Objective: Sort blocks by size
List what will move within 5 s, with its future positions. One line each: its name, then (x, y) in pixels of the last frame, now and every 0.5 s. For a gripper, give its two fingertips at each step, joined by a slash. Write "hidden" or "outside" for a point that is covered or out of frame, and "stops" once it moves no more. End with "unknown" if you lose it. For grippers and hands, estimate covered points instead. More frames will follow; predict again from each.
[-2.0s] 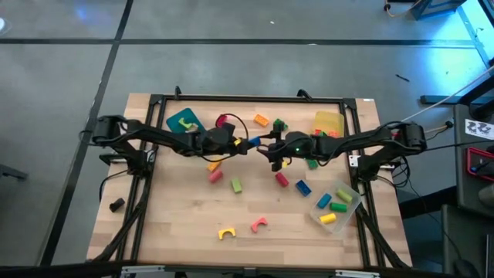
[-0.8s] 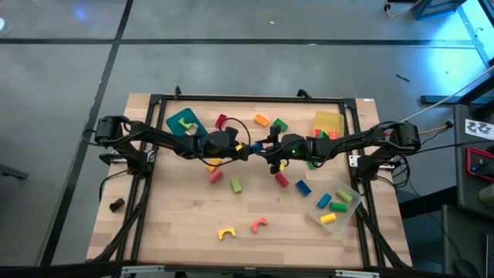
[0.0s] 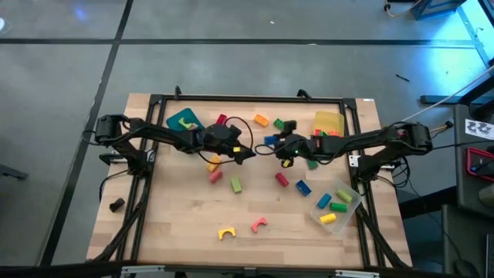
blue studded brick: (271, 140) (301, 130) (320, 124) hidden hidden hidden hidden hidden hidden hidden hidden
robot's left gripper: (253, 151)/(256, 155) (253, 146)/(255, 150) (254, 150)/(255, 156) (253, 169)/(251, 177) (253, 176)/(250, 184) (246, 179)/(242, 186) (245, 179)/(240, 186) (241, 186)/(235, 192) stops
robot's right gripper: (274, 142)/(275, 135) (309, 132)/(312, 125) (329, 128)/(333, 121) (330, 127)/(334, 120) (329, 127)/(333, 120) (324, 129)/(328, 122) (319, 134)/(323, 126) stops

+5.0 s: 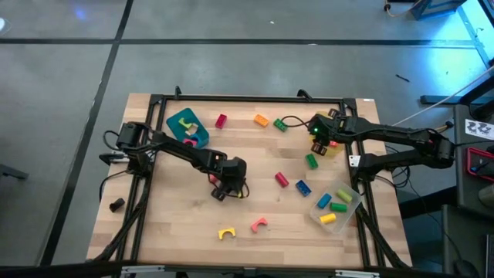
robot's left gripper: (240, 183)/(236, 189) (250, 181)/(249, 186) (232, 156)/(231, 161) (197, 130)/(197, 135) (190, 126)/(192, 132) (184, 134)/(189, 141) (193, 150)/(198, 157) (209, 169)/(214, 175) (213, 175)/(218, 181) (212, 177)/(215, 181) (239, 179)/(241, 183)
robot's right gripper: (318, 134)/(322, 127) (308, 128)/(312, 120) (289, 142)/(291, 134) (283, 148)/(282, 140) (281, 161)/(280, 152) (282, 159)/(281, 151) (287, 162)/(286, 154) (288, 159)/(287, 151) stops

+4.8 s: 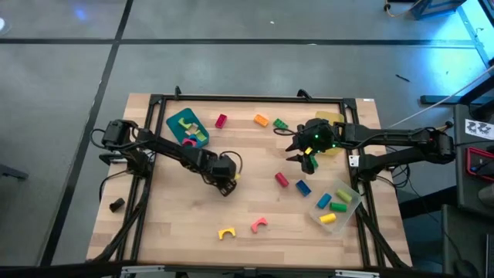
pink cylinder: hidden (259, 168) (262, 154) (267, 150) (268, 150) (271, 151) (276, 152) (276, 152) (298, 171) (319, 190) (332, 203)
robot's left gripper: (223, 179)/(226, 183) (256, 172)/(258, 176) (264, 156)/(265, 160) (268, 153)/(270, 158) (269, 152)/(271, 158) (270, 156)/(271, 161) (270, 156)/(272, 161) (271, 156)/(272, 161) (267, 163)/(268, 168) (257, 166)/(258, 172) (248, 167)/(249, 172)
robot's right gripper: (287, 160)/(286, 151) (282, 158)/(282, 150) (268, 155)/(268, 146) (267, 157)/(266, 149) (262, 156)/(260, 147) (265, 156)/(263, 150) (273, 154)/(272, 148) (273, 155)/(272, 149) (284, 157)/(283, 150) (317, 197)/(315, 192) (332, 210)/(328, 198)

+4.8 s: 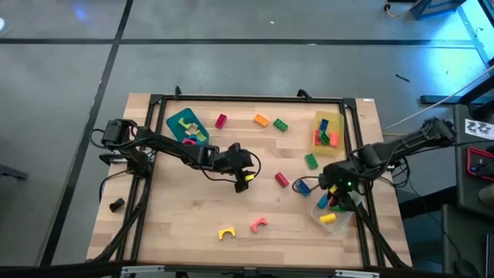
pink cylinder: (332, 201) (333, 207) (333, 213) (333, 217) stops
yellow studded brick: hidden hidden hidden hidden hidden hidden hidden (256, 151) (263, 151) (269, 151) (273, 152)
robot's left gripper: (254, 167)/(255, 172) (229, 166)/(232, 171) (210, 164)/(214, 168) (213, 161)/(216, 165) (211, 159)/(216, 165) (213, 160)/(219, 166) (224, 162)/(228, 165) (270, 144)/(271, 147) (273, 134)/(274, 140) (274, 148)/(274, 155) (274, 150)/(274, 157)
robot's right gripper: (330, 206)/(328, 200) (331, 210)/(327, 195) (329, 209)/(325, 193) (329, 209)/(325, 193) (329, 209)/(325, 193) (330, 209)/(325, 193) (317, 195)/(314, 178) (296, 174)/(299, 156) (285, 160)/(290, 142) (274, 163)/(274, 145) (270, 164)/(269, 148)

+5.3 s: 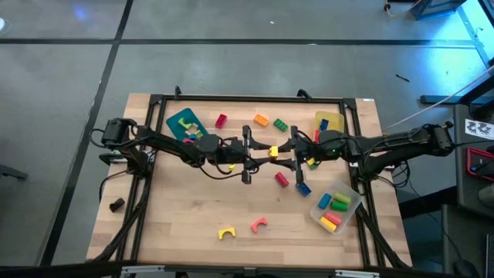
yellow studded brick: (273, 152) (273, 149) (291, 134) hidden hidden hidden hidden hidden hidden hidden hidden
yellow arch block: (227, 233) (227, 233) (227, 233) (227, 233) (227, 233) (227, 233) (227, 233) (227, 233) (227, 232) (228, 213) (230, 183)
robot's left gripper: (274, 150)/(274, 157) (274, 150)/(275, 162) (271, 143)/(273, 155) (270, 143)/(272, 154) (270, 145)/(272, 156) (259, 198)/(255, 210) (230, 219)/(230, 230) (227, 223)/(227, 235) (228, 224)/(228, 235) (227, 224)/(227, 226) (239, 194)/(239, 194)
robot's right gripper: (270, 160)/(269, 152) (270, 155)/(271, 146) (292, 136)/(295, 129) (320, 127)/(324, 121) (328, 129)/(334, 122) (328, 130)/(334, 122) (327, 131)/(332, 124) stops

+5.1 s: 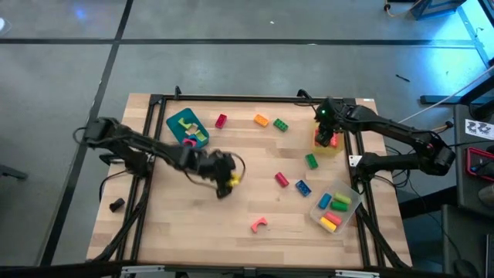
green studded brick: (280, 124) (280, 124) (280, 124) (280, 124) hidden hidden hidden hidden (335, 126) (334, 125) hidden
robot's left gripper: (235, 180)/(235, 180) (194, 134)/(194, 134) (188, 129)/(191, 132) (188, 128)/(193, 132) (188, 129)/(193, 133) (189, 128)/(194, 132) (192, 130)/(197, 134) (197, 133)/(202, 138) (211, 136)/(216, 141) (217, 134)/(222, 139) (222, 132)/(226, 137)
robot's right gripper: (323, 130)/(328, 123) (295, 139)/(297, 131) (280, 129)/(284, 121) (278, 124)/(282, 117) (278, 125)/(282, 118) (282, 128)/(285, 123) (301, 127)/(304, 121) (323, 126)/(326, 119) (333, 131)/(335, 124) (328, 129)/(331, 122) (329, 128)/(332, 121)

